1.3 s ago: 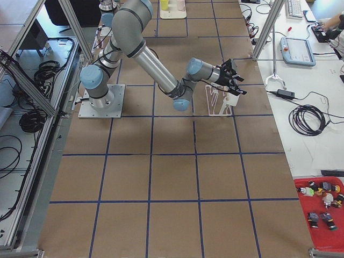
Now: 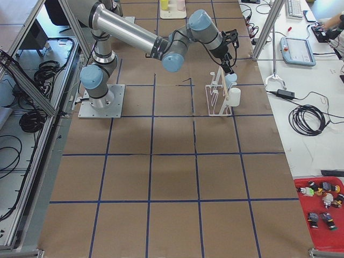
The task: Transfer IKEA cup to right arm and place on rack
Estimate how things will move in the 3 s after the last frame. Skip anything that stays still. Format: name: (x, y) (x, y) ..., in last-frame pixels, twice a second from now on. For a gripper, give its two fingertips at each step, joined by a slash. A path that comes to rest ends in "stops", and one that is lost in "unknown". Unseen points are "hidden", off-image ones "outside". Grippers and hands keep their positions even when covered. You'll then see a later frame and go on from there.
robot's right gripper: (231, 60)/(232, 73) (213, 51)/(213, 63) (187, 34)/(187, 46) (180, 33)/(181, 43) stops

